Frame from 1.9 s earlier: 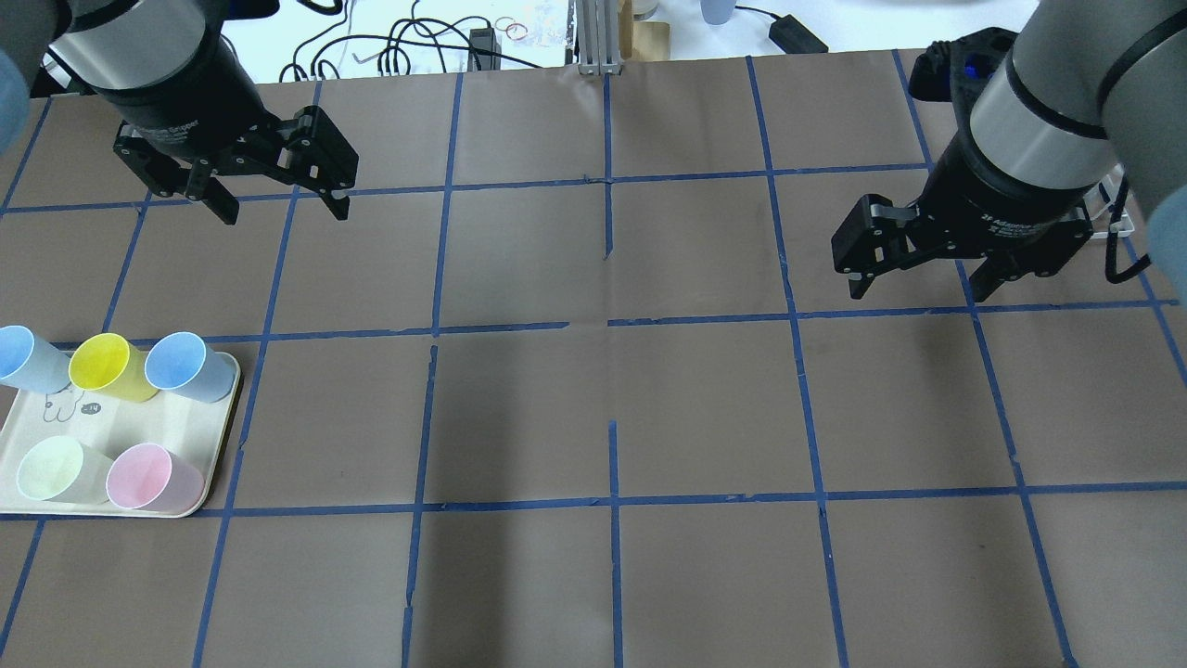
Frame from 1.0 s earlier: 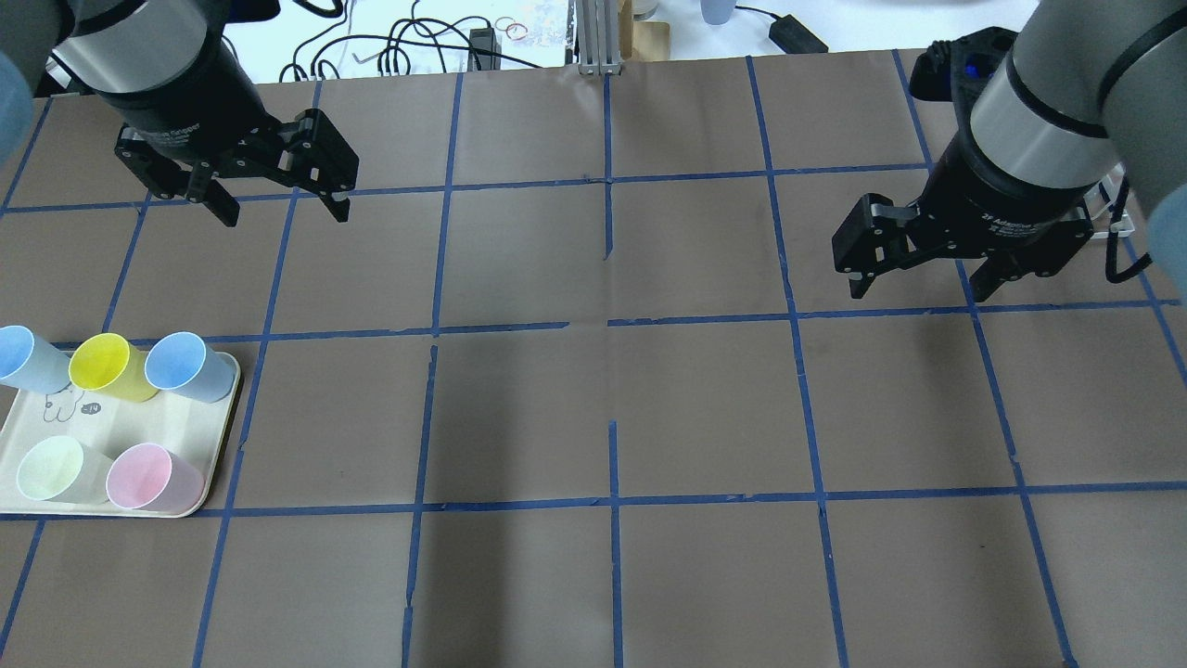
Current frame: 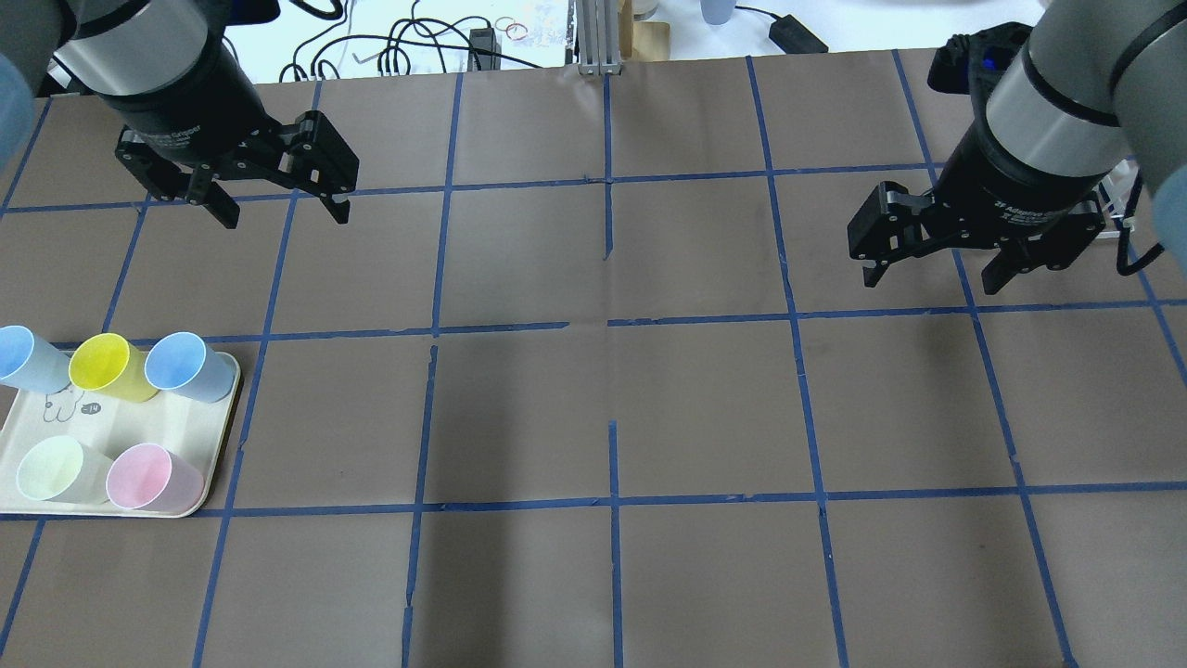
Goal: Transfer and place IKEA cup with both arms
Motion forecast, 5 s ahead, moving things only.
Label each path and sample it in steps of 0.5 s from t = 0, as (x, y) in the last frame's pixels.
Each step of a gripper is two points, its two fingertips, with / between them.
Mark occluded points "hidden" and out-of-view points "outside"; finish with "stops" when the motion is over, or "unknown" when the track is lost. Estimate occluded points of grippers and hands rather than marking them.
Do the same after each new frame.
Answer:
robot's right gripper: (873, 277)/(982, 284) (937, 245)/(1041, 252) (999, 214)/(1092, 214) (1049, 200)/(1136, 189) (1061, 197)/(1142, 182) (1053, 199)/(1129, 182) (1042, 198)/(1114, 181) (1034, 198)/(1104, 182) (1032, 201)/(1098, 186) (1038, 201)/(1088, 190) (1055, 185)/(1107, 172)

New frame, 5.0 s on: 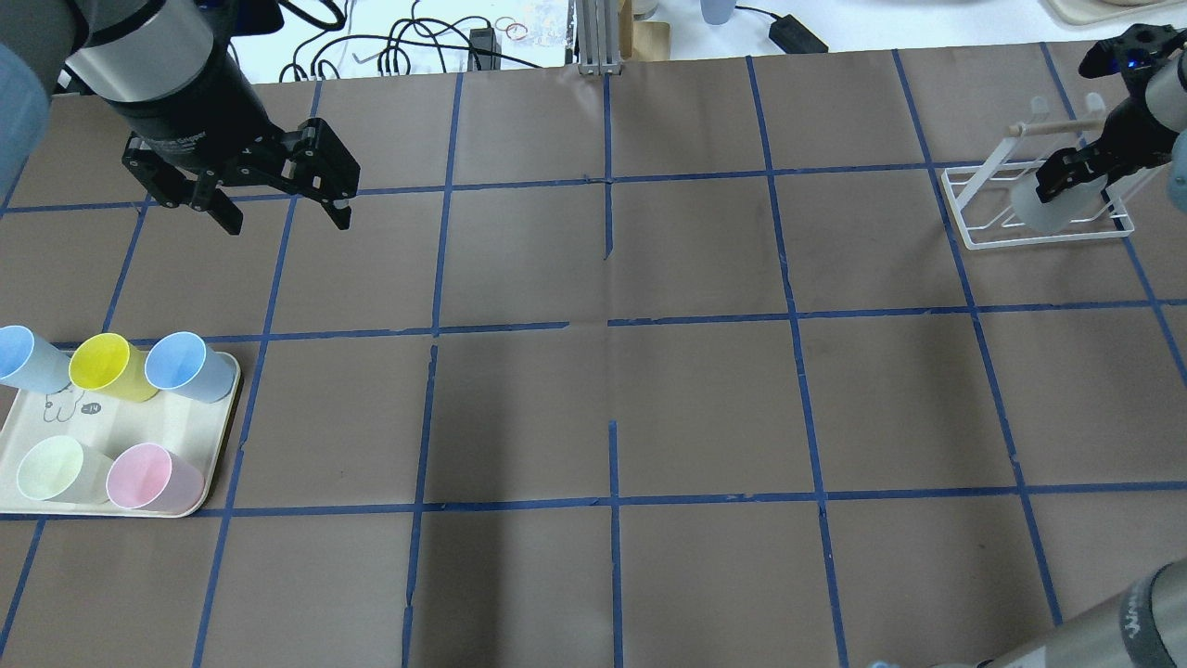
white plastic cup: (1052, 200) (1097, 176) (1094, 169) (932, 196) (763, 231) (640, 233) (547, 205) (536, 196) (528, 205) (512, 215) (512, 211)
robot's left gripper: (242, 227)/(341, 222) (243, 227)/(343, 222) (247, 228)/(345, 222) (266, 255)/(352, 235) (270, 273)/(302, 219) (365, 271)/(361, 208) (453, 261)/(445, 192) (471, 267)/(464, 198) (478, 272)/(471, 203) (492, 280)/(488, 212) (500, 274)/(498, 222)
robot's right gripper: (1056, 184)/(1109, 171) (1096, 167)/(1155, 152) (1098, 156)/(1163, 139) (925, 179)/(992, 171) (737, 219)/(802, 227) (601, 207)/(660, 246) (547, 172)/(580, 239) (542, 164)/(561, 238) (539, 170)/(557, 243) (520, 182)/(540, 255) (521, 177)/(539, 251)

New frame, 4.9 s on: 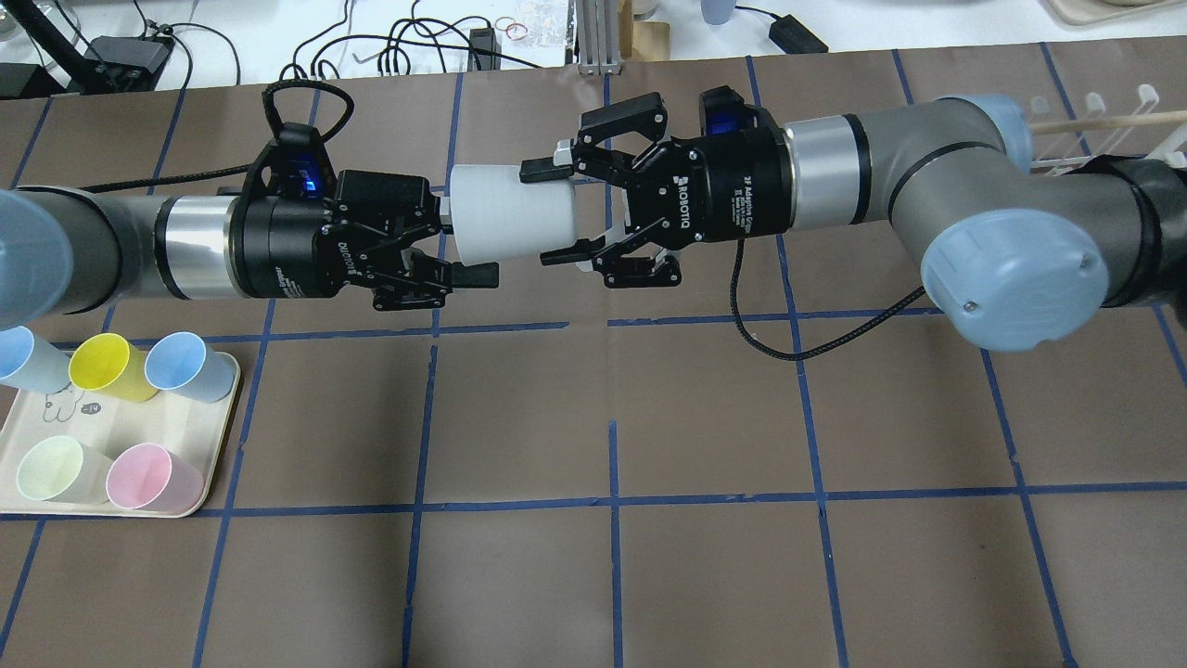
white plastic cup: (512, 212) (514, 208) (514, 208) (519, 211) (526, 215) (516, 222) (398, 306) (226, 368) (68, 392) hidden hidden
robot's left gripper: (498, 276)/(496, 219) (505, 265)/(504, 231) (507, 253)/(506, 244) (505, 250)/(505, 244) (503, 246)/(503, 244) (468, 266)/(468, 264) (372, 323)/(373, 322) (185, 371)/(187, 370) outside outside outside
robot's right gripper: (521, 180)/(540, 254) (523, 174)/(540, 249) (524, 174)/(540, 250) (532, 157)/(552, 258) (560, 132)/(576, 242) (666, 104)/(681, 208) (736, 189)/(795, 269) (852, 276)/(946, 333) (889, 313)/(999, 347) (860, 310)/(970, 334) (853, 310)/(962, 333)

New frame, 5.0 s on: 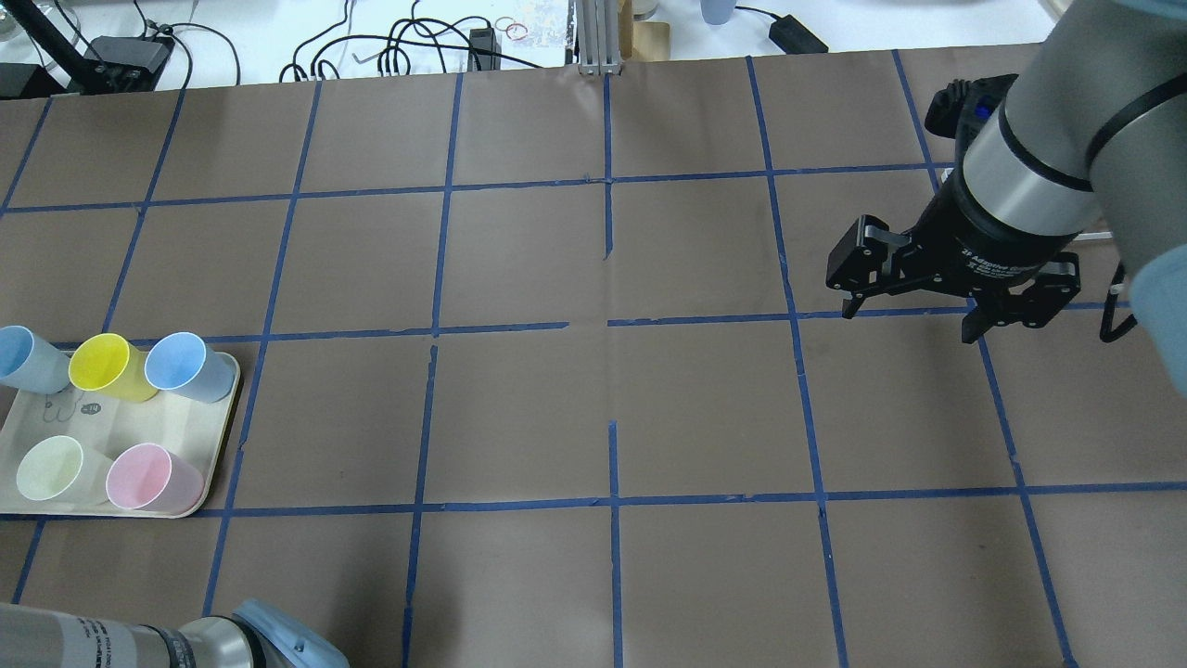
robot's left gripper: outside outside outside outside outside outside outside outside (110, 217)/(191, 225) (258, 243)/(354, 234) (261, 264)/(360, 242)

